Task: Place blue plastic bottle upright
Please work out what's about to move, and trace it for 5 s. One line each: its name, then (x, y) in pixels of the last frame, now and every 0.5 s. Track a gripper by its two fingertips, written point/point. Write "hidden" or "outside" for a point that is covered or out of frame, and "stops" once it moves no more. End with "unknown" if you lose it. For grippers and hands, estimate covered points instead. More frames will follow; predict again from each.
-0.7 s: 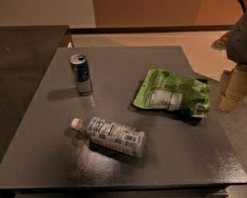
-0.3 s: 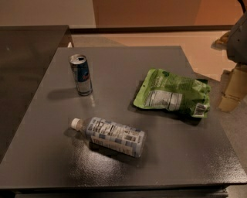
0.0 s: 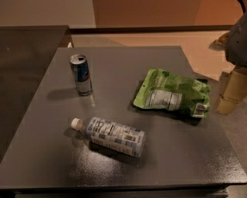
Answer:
clear plastic bottle with blue label: (112, 136) (112, 136) (112, 136) (112, 136) (112, 136) (112, 136) (111, 133) (111, 129) (111, 125) (103, 119) (91, 108)
robot gripper: (220, 113)/(211, 47) (192, 133)/(184, 57) (163, 144)/(160, 66) (132, 150)/(137, 75) (112, 152)/(119, 83) (103, 154)/(110, 93) (101, 151)/(106, 102) (101, 145)/(105, 110) (101, 138)/(103, 118) (95, 132)/(97, 112) (86, 123)/(88, 102)

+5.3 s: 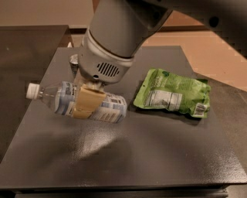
clear plastic bottle with blue label: (81, 103) (69, 98) (59, 94) (54, 91) (54, 90) (58, 89) (68, 93) (77, 99) (83, 106) (84, 110) (85, 113)
robot gripper: (78, 117)/(79, 94) (64, 113)/(66, 85) (56, 111)/(59, 78) (50, 107)/(55, 73) (51, 107)/(56, 73) (55, 106)/(62, 72) (65, 109)/(71, 77) (74, 114)/(80, 83) (80, 120)/(85, 91) (82, 125)/(86, 96) (83, 127)/(87, 98)

